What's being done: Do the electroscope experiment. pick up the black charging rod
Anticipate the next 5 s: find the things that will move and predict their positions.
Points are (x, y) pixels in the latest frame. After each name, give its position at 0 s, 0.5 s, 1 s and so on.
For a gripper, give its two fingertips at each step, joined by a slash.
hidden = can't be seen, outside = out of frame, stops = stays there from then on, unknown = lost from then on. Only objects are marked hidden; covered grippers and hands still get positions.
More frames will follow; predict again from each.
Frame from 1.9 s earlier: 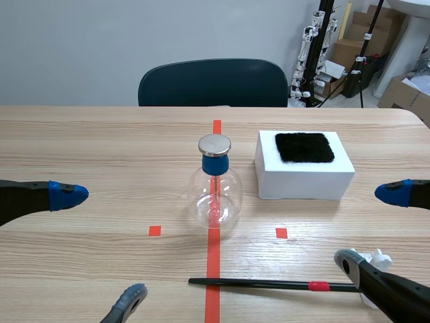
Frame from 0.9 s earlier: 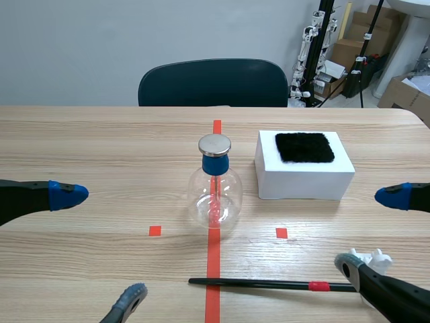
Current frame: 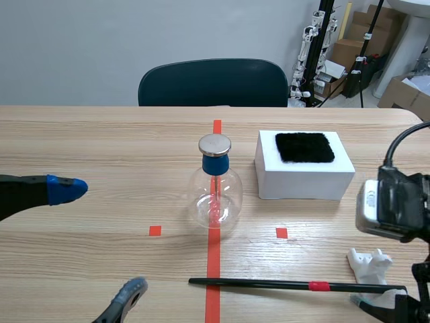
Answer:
left gripper: (87, 186)/(144, 280) (67, 227)/(110, 315) (24, 244)/(64, 322) (24, 252)/(64, 322) (26, 253)/(65, 322) (28, 254)/(67, 322) (26, 256)/(65, 322) (24, 258)/(63, 322) stops
right gripper: (375, 227)/(352, 298) (355, 246)/(357, 322) (322, 254)/(327, 322) (316, 249)/(322, 322) (316, 249)/(325, 322) (317, 249)/(327, 322) (317, 249)/(327, 322) (317, 249)/(327, 322) (317, 252)/(327, 321) (318, 265)/(325, 309) (319, 279)/(322, 296)

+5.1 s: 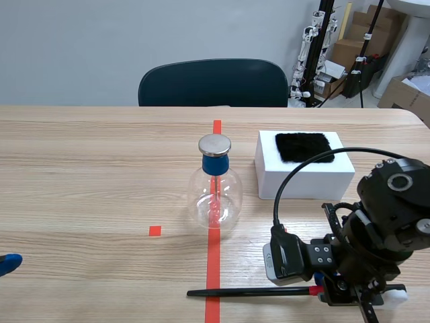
black charging rod with red band: (296, 291) (296, 291) (296, 291) (298, 293) (296, 289) (297, 292) (297, 293) (297, 289) (308, 288) (305, 278) (298, 222)
right gripper: (319, 282)/(322, 294) (319, 282)/(322, 294) (319, 281)/(322, 294) (318, 271)/(325, 305) (315, 255)/(328, 322) (313, 257)/(325, 321) (317, 276)/(323, 303) (319, 279)/(322, 292) (331, 279)/(333, 293) (341, 267)/(344, 281) (343, 213)/(344, 227)

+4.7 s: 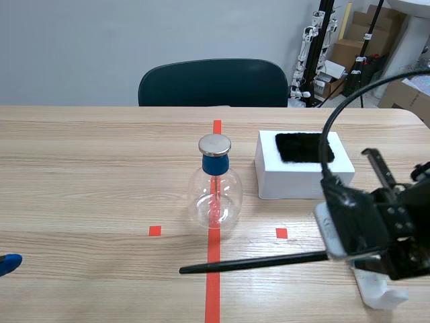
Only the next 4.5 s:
black charging rod with red band: (304, 258) (294, 198) (300, 162) (320, 172) (308, 229) (304, 251) stops
right gripper: (347, 246)/(351, 260) (340, 191)/(339, 205) (359, 157)/(353, 172) (403, 168)/(393, 183) (392, 216)/(384, 233) (388, 233)/(381, 250) stops

